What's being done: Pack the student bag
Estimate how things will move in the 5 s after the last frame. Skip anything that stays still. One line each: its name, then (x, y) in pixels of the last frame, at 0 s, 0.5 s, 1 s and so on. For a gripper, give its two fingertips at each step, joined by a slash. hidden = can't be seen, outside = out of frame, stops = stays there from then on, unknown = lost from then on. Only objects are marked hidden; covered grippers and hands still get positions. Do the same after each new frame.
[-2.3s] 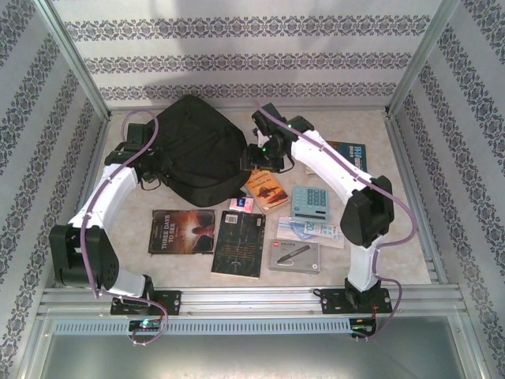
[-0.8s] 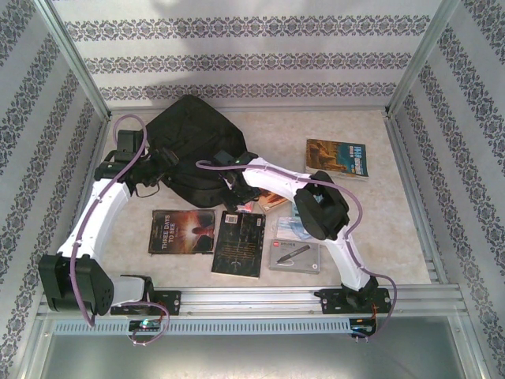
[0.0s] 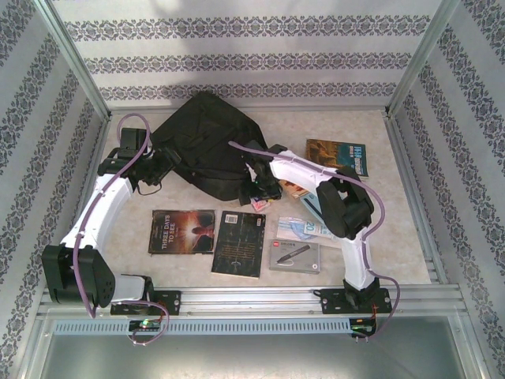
black backpack: (209, 147) (209, 147) (209, 147) (216, 150) (222, 154) (220, 153) (216, 151) (215, 150) (218, 151) stops
small pink packet: (260, 202) (259, 205) (261, 205) (275, 199) (289, 193) (299, 190) (299, 187) (288, 173) (265, 162) (247, 154) (245, 155)
robot's left gripper: (166, 171)/(176, 161) (167, 171)/(177, 161) (169, 171)/(179, 161) (177, 148)/(190, 140) (197, 139)/(212, 138) (214, 141)/(229, 147) (214, 142)/(214, 142) (212, 133)/(212, 133) (208, 124)/(208, 124) (218, 127)/(231, 123) (228, 131)/(246, 131)
robot's right gripper: (247, 203)/(267, 201) (252, 205)/(275, 196) (253, 205)/(270, 199) (268, 197)/(281, 194) (277, 188)/(291, 187) (290, 180)/(305, 181) (292, 182)/(306, 183) (279, 160)/(293, 163) (267, 143)/(279, 147) (238, 145)/(247, 150) (236, 146)/(244, 151)

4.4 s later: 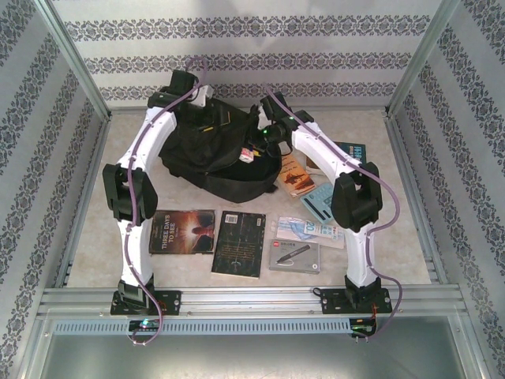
small pink packet: (248, 154) (246, 155) (244, 156) (236, 158) (229, 159) hidden hidden hidden hidden hidden hidden
light blue calculator: (325, 203) (325, 203) (325, 203) (325, 203) (325, 203) (325, 203) (325, 203) (325, 203) (329, 201) (343, 193) (343, 193)
robot's left gripper: (215, 125)/(227, 121) (230, 129)/(249, 128) (229, 138)/(244, 137) (235, 134)/(235, 134) (221, 113)/(221, 113) (209, 109)/(209, 109) (209, 115)/(209, 115) (211, 124)/(211, 124) (215, 127)/(215, 126) (216, 132)/(216, 132) (216, 135)/(216, 135)
robot's right gripper: (239, 146)/(249, 151) (237, 146)/(245, 151) (236, 147)/(243, 153) (241, 150)/(247, 154) (246, 152)/(255, 158) (225, 142)/(244, 153) (282, 162)/(305, 172) (306, 199)/(316, 223) (312, 191)/(316, 216) (351, 193)/(352, 213) (343, 202)/(343, 218)

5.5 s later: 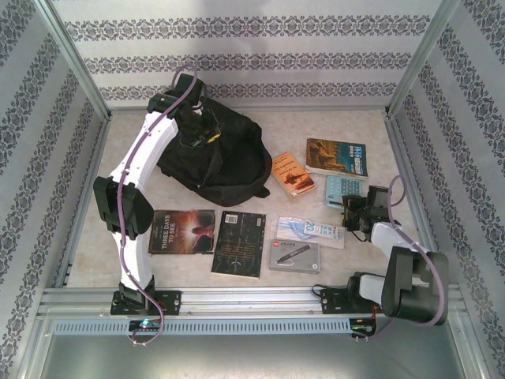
light blue calculator: (343, 193) (343, 193) (342, 180) (291, 151) (248, 146) hidden hidden hidden hidden hidden hidden
grey pen box: (294, 257) (294, 257) (294, 257) (294, 257) (294, 257) (294, 257) (294, 257) (294, 257) (295, 256) (298, 255) (303, 243)
ruler set in clear pouch: (311, 232) (311, 232) (311, 232) (311, 232) (311, 232) (311, 232) (311, 232) (311, 232) (311, 232) (311, 232) (325, 217)
robot's left gripper: (216, 137)/(216, 136) (214, 138)/(214, 137) (214, 134)/(214, 134) (214, 117)/(214, 117) (220, 110)/(220, 110) (229, 112)/(229, 112) (222, 115)/(222, 115) (213, 127)/(213, 127) (220, 138)/(220, 138) stops
robot's right gripper: (343, 201)/(343, 213) (343, 199)/(342, 206) (351, 196)/(351, 199) (305, 153)/(307, 155) (255, 153)/(258, 154) (234, 148)/(238, 152) (230, 136)/(248, 147) (271, 169)/(294, 174) (280, 253)/(300, 243) (280, 267)/(304, 250) (285, 230)/(313, 226)

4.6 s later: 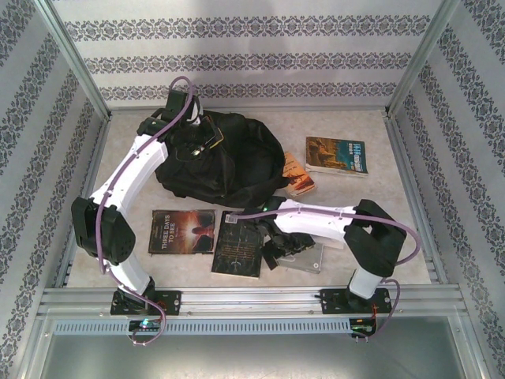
grey pen box: (298, 255) (304, 241) (304, 241) (304, 241) (304, 241) (305, 241) (305, 238) (293, 209) (265, 149) (250, 146) (241, 154)
ruler set in clear pouch: (311, 232) (327, 214) stops
robot's left gripper: (220, 139)/(220, 139) (220, 139)/(220, 139) (221, 140)/(221, 139) (222, 141)/(222, 141) (223, 141)/(223, 140) (223, 141)/(223, 140) (223, 141)/(223, 140) (223, 138)/(223, 138) (223, 119)/(223, 119) (230, 113)/(230, 113) (231, 114)/(231, 113)
robot's right gripper: (280, 263)/(306, 248) (285, 224)/(313, 222) (293, 230)/(322, 234) (290, 240)/(319, 241) (288, 239)/(316, 233) (289, 243)/(317, 237) (291, 245)/(315, 239) (287, 217)/(311, 214) (256, 138)/(276, 147) (235, 140)/(255, 152) (226, 139)/(247, 155)

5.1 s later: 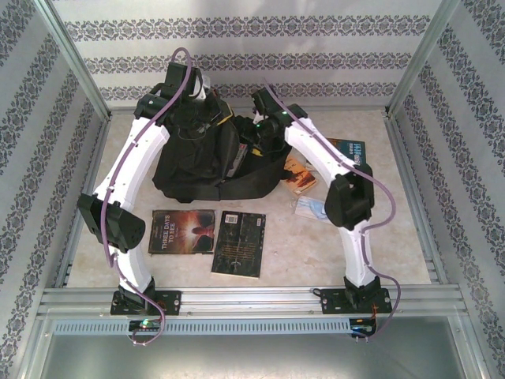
ruler set in clear pouch: (328, 214) (328, 214) (328, 214) (326, 215) (316, 220) (307, 225) (298, 227) (292, 226) (286, 226) (274, 223) (276, 202)
robot's left gripper: (229, 114)/(229, 114) (221, 122)/(221, 122) (227, 131)/(227, 131) (229, 133)/(229, 133) stops
robot's right gripper: (228, 137)/(251, 150) (288, 149)/(313, 161) (345, 186)/(364, 206) (327, 191)/(347, 208) (301, 215)/(324, 231) (299, 206)/(322, 219) (277, 220)/(301, 227) (286, 217)/(305, 225) (284, 219)/(297, 225) (275, 217)/(280, 221) (279, 215)/(281, 215)

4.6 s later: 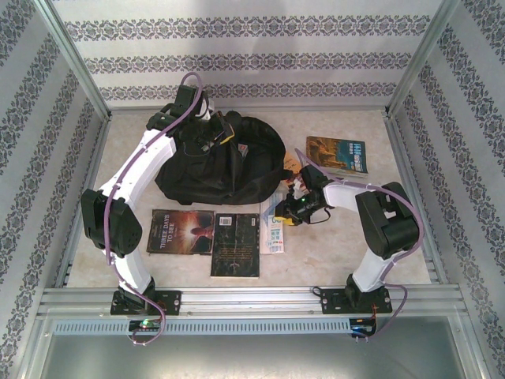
black backpack: (221, 159) (220, 160) (219, 160) (218, 160) (217, 157) (217, 153) (214, 151) (210, 149) (205, 147) (200, 151) (200, 151)
ruler set in clear pouch: (272, 223) (276, 197) (281, 171) (285, 145) (264, 148) (243, 151) (231, 150) (225, 147) (219, 144) hidden hidden
robot's left gripper: (232, 135)/(232, 135) (232, 134)/(232, 134) (227, 118)/(227, 117) (221, 121)/(221, 121) (231, 113)/(231, 113) (232, 102)/(232, 102) (225, 104)/(225, 104) (210, 106)/(210, 106) (193, 104)/(193, 104) (199, 113)/(200, 113) (200, 116)/(200, 116)
robot's right gripper: (274, 218)/(279, 221) (283, 213)/(285, 214) (308, 185)/(310, 185) (292, 144)/(293, 145) (266, 138)/(267, 138) (226, 141)/(238, 153) (247, 137)/(264, 145) (284, 175)/(303, 182) (306, 169)/(322, 182) (326, 159)/(329, 179) (324, 156)/(324, 172)

